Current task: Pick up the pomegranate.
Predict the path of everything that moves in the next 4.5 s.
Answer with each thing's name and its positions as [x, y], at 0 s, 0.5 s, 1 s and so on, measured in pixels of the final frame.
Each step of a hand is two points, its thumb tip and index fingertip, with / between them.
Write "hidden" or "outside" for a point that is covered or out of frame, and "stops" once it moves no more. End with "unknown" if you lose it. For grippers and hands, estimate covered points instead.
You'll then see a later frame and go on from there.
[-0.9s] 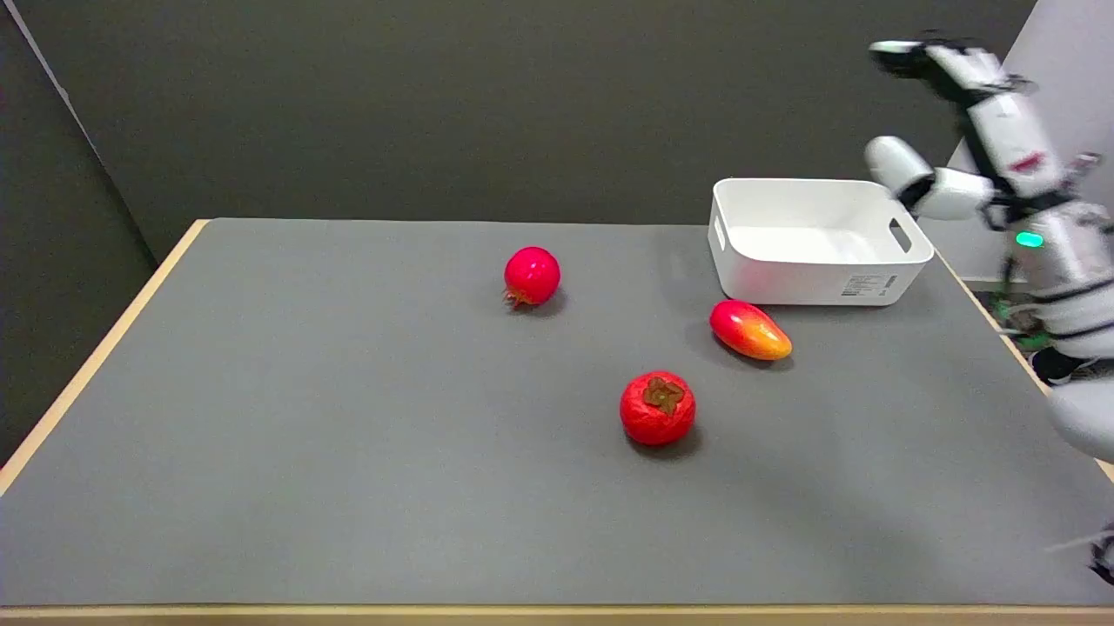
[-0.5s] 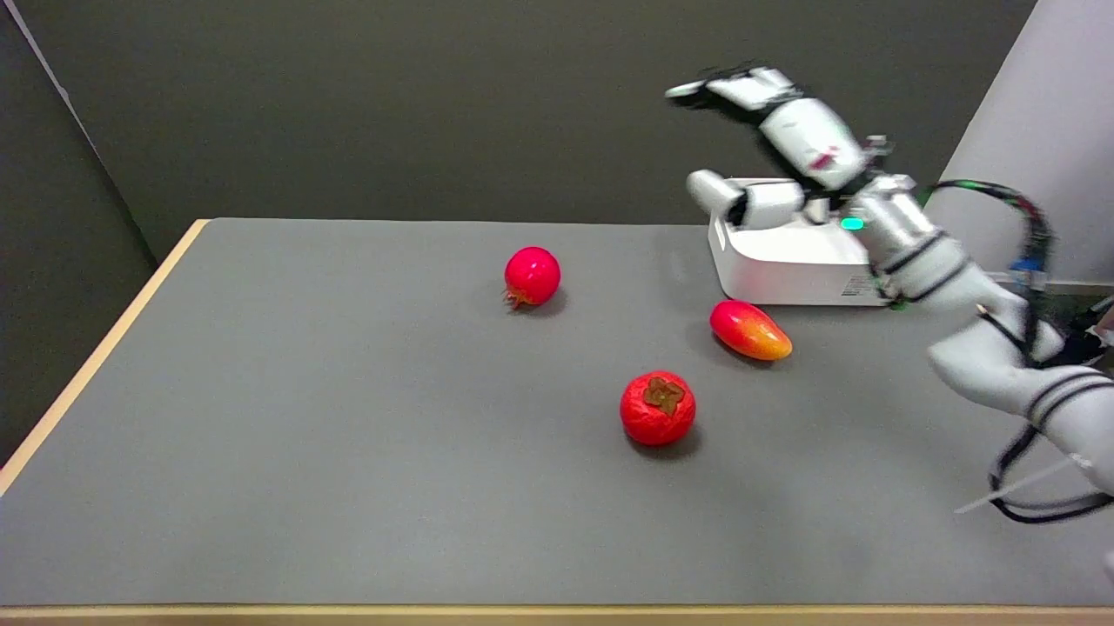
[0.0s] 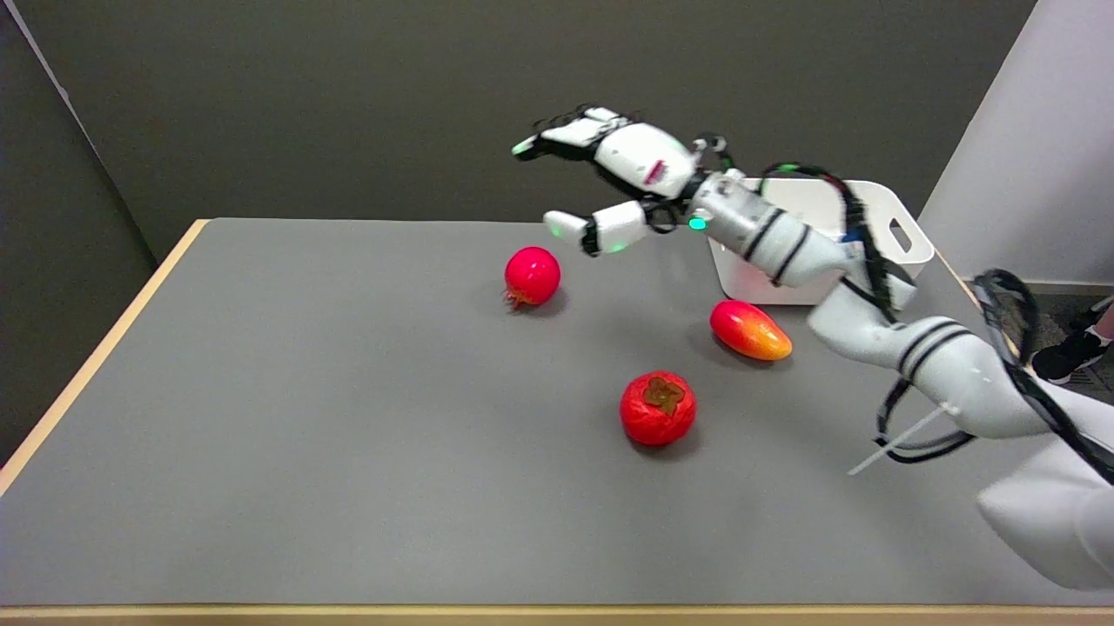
white five-fingered robot hand: [547, 219]/[515, 151] [480, 259]/[447, 198] [480, 283]/[459, 233] [493, 303]/[478, 256] [503, 311]/[482, 269] [513, 320]/[486, 282] [520, 324]/[492, 290] [515, 307]/[506, 282] [521, 289]/[522, 269] [533, 278]/[536, 258]

